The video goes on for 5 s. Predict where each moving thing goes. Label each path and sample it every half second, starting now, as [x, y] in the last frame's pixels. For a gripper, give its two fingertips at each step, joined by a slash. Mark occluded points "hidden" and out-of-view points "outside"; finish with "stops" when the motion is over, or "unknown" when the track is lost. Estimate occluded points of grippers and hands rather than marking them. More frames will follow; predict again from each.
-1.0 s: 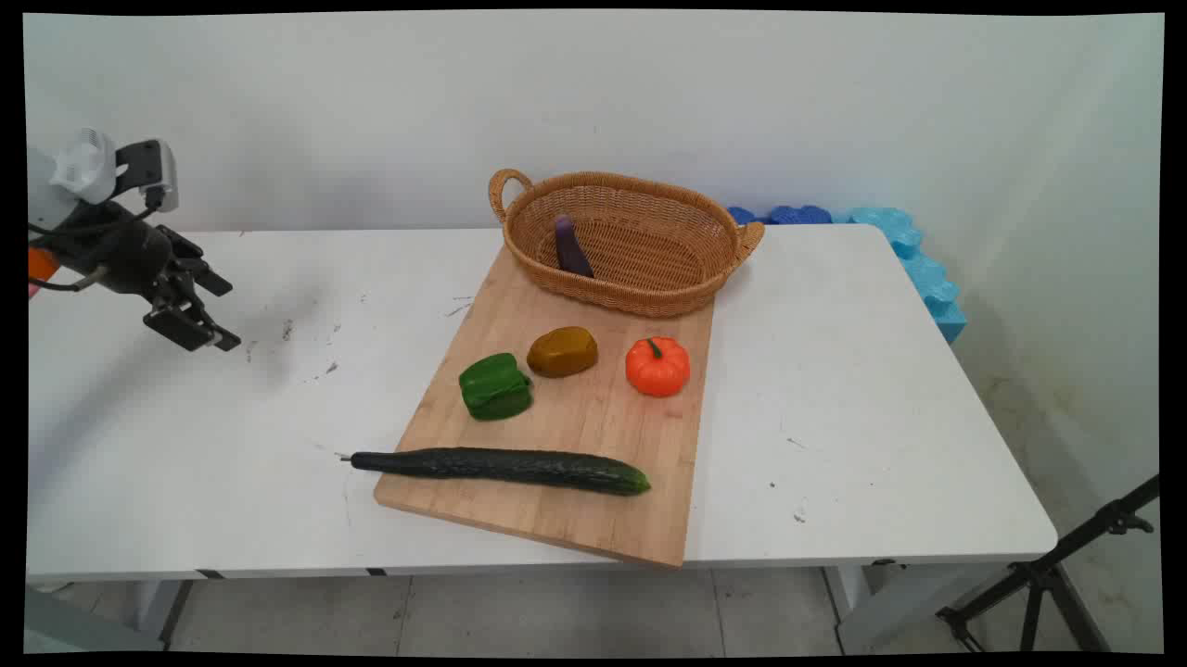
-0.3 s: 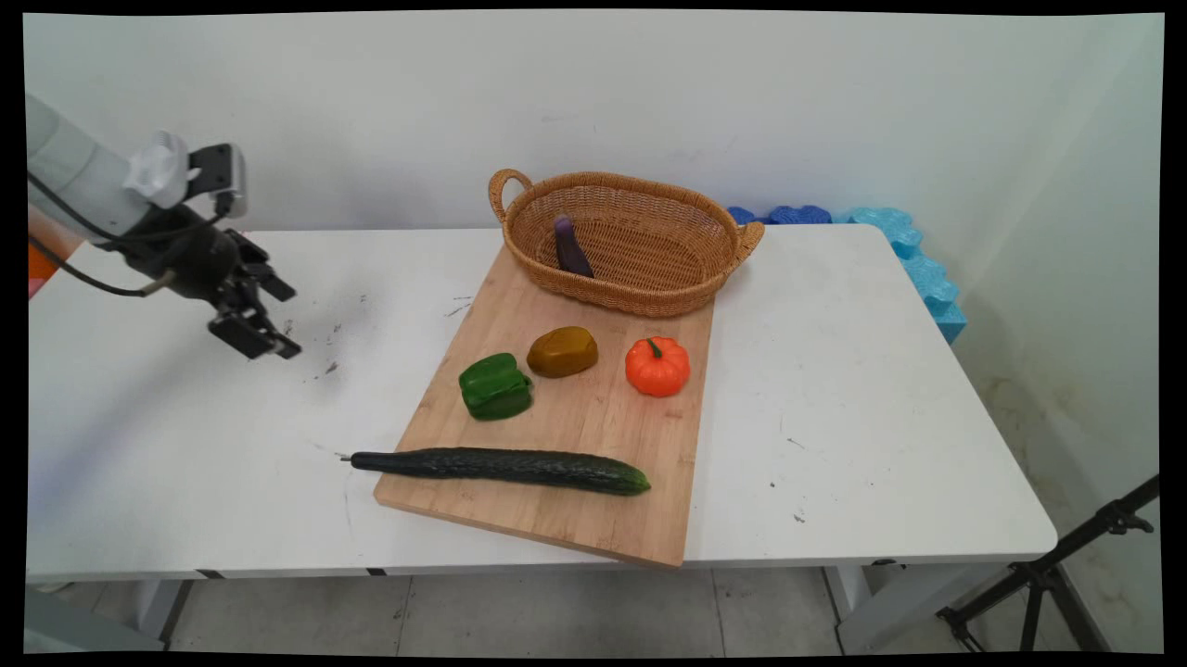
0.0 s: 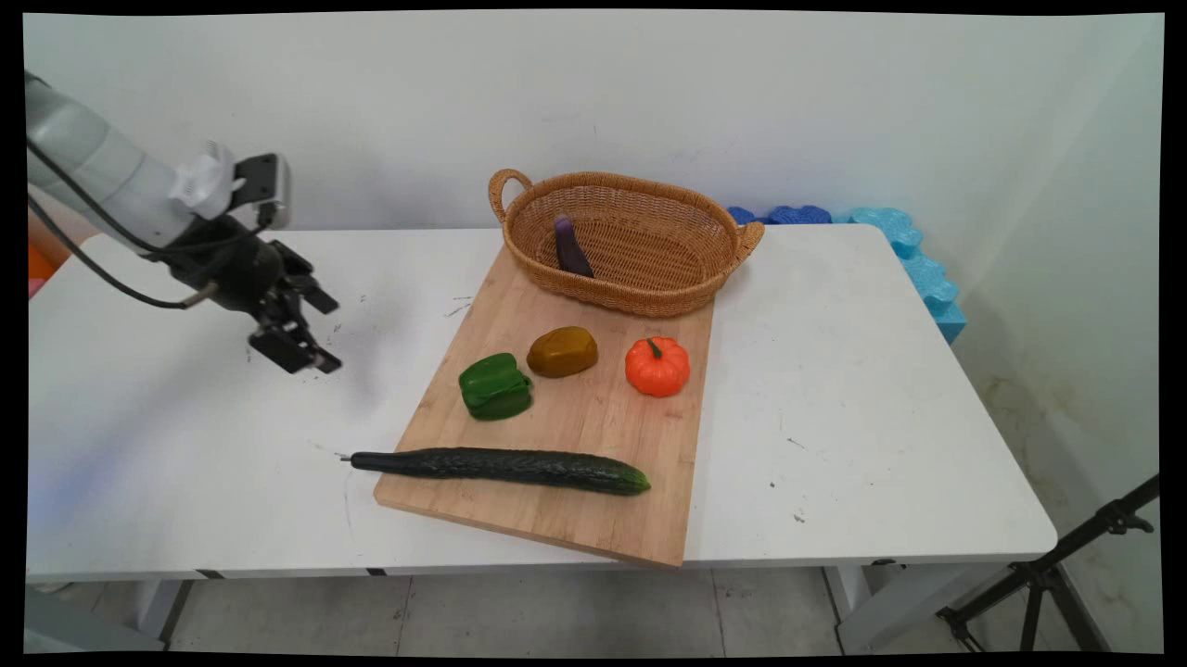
long dark green cucumber: [503, 467] [503, 467] [503, 467] [503, 467] [503, 467] [505, 464] [509, 457] [514, 451] [534, 422] [562, 365] [582, 286]
black robot gripper: [336, 367]/[334, 308] [410, 407]/[416, 340] [467, 450]/[480, 374] [502, 477]/[520, 399] [520, 491]/[539, 416] [529, 491]/[547, 425] [535, 480]/[550, 429] [541, 469]/[553, 434] [560, 439]/[571, 408] [587, 380]/[597, 350] [606, 300]/[616, 271]

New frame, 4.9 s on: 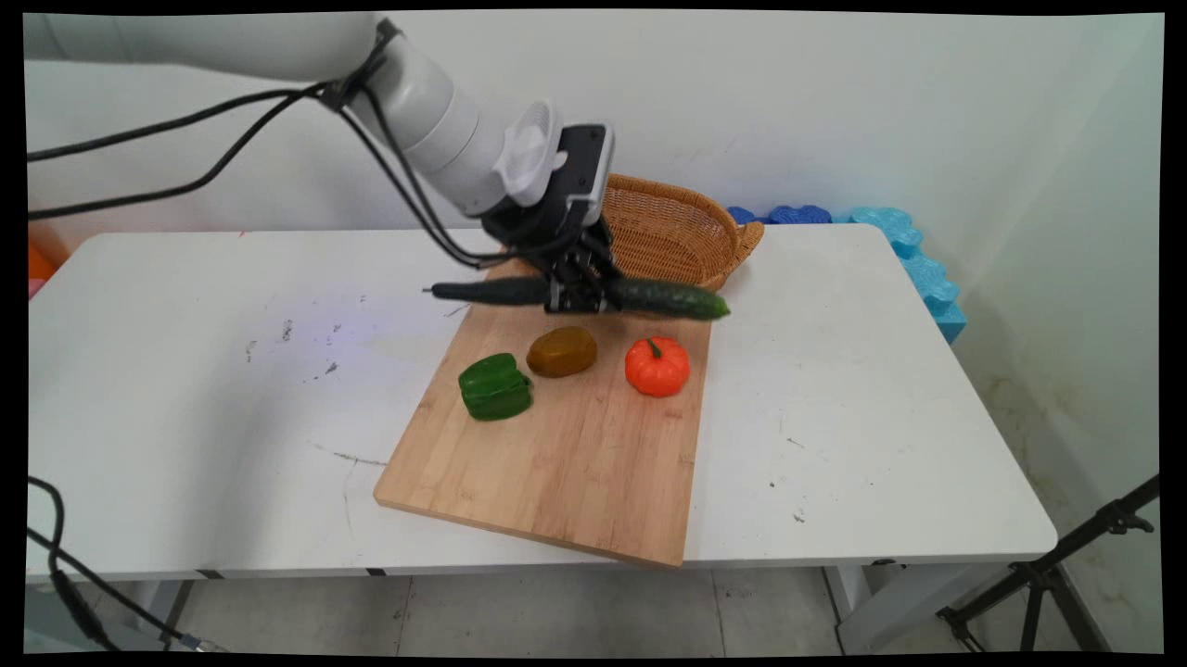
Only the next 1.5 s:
long dark green cucumber: [581, 295] [593, 227] [603, 195] [610, 186]
black robot gripper: [605, 309]/[614, 280] [617, 240]/[626, 214] [623, 209]/[633, 185] [627, 200]/[638, 176]

